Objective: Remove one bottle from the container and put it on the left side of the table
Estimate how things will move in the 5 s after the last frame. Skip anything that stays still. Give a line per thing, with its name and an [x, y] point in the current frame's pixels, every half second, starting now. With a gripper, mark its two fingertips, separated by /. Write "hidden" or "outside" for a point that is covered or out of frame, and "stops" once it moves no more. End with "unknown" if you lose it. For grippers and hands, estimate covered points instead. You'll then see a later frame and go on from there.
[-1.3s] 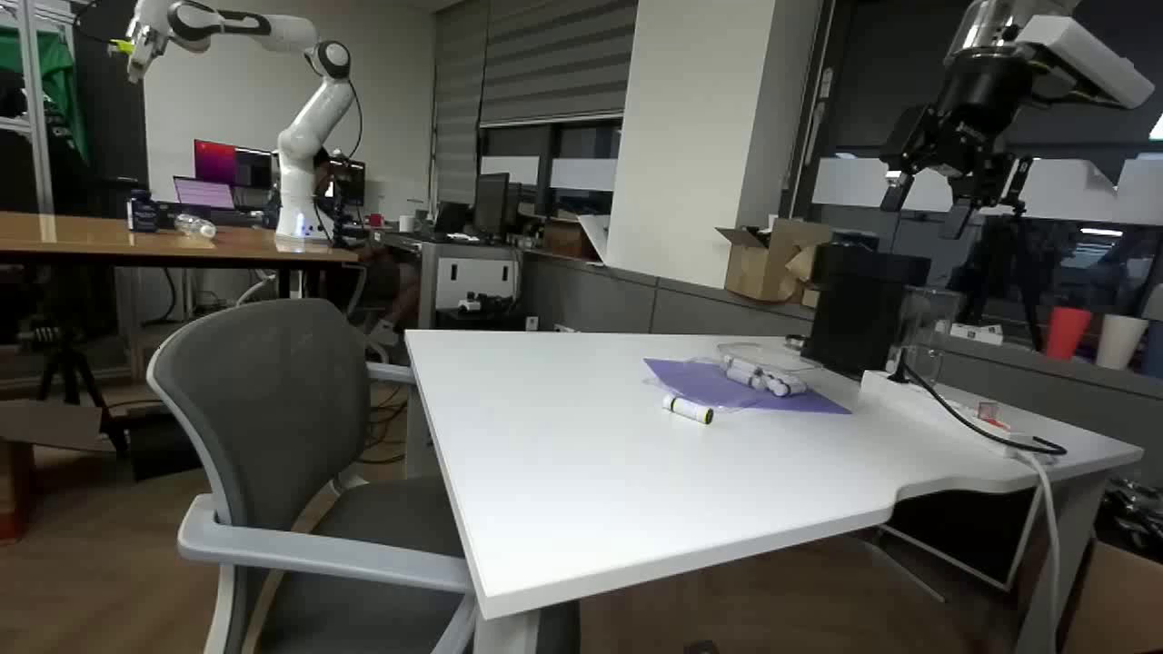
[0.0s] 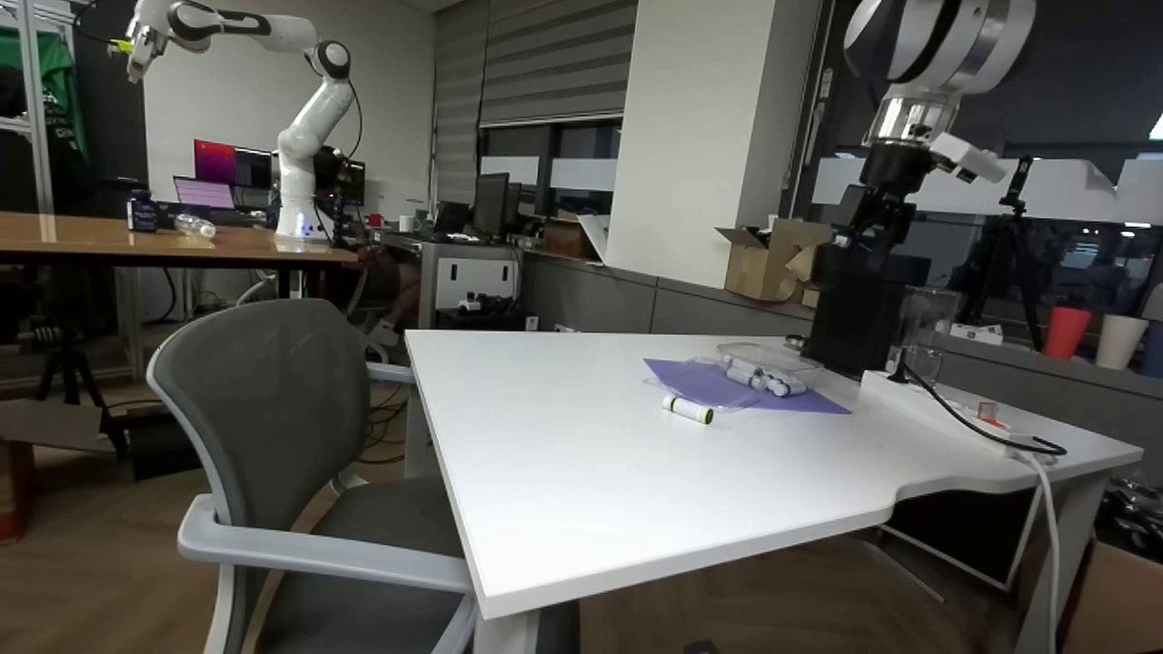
small white bottle: [741, 365] [741, 365] [741, 365] [741, 365] [741, 365] [741, 365] [741, 365] [741, 365] [743, 364] [739, 356] [730, 339]
gripper: [872, 268]/[841, 264] [839, 295]/[812, 299] [839, 291]/[811, 294] [846, 293]/[820, 298] [849, 291]/[828, 300] [811, 323]/[793, 333] [785, 338]/[767, 347] [773, 349]/[754, 358] [758, 359]/[745, 366] [747, 359]/[742, 361] [739, 335]/[734, 337]

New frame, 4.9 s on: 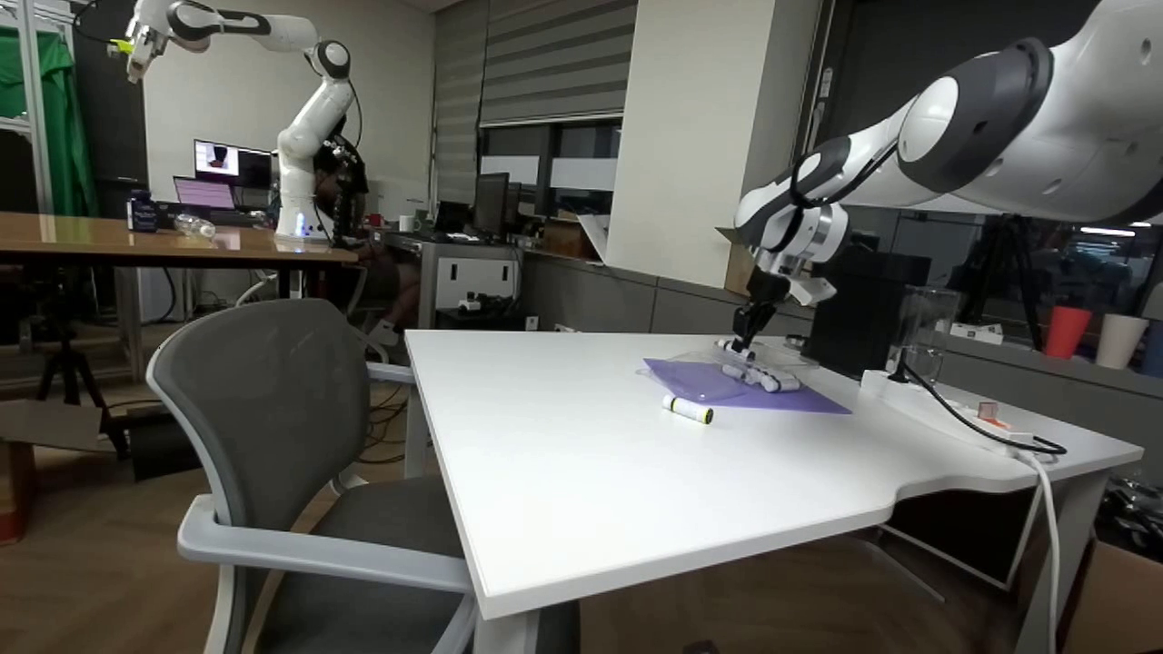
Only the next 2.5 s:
small white bottle: [736, 351] [712, 308] [661, 305] [634, 324] [648, 362] [673, 392]
gripper: [743, 347]/[738, 349] [720, 302]/[715, 304] [666, 302]/[663, 304] [628, 317]/[629, 317] [652, 364]/[657, 361] [679, 398]/[685, 393]

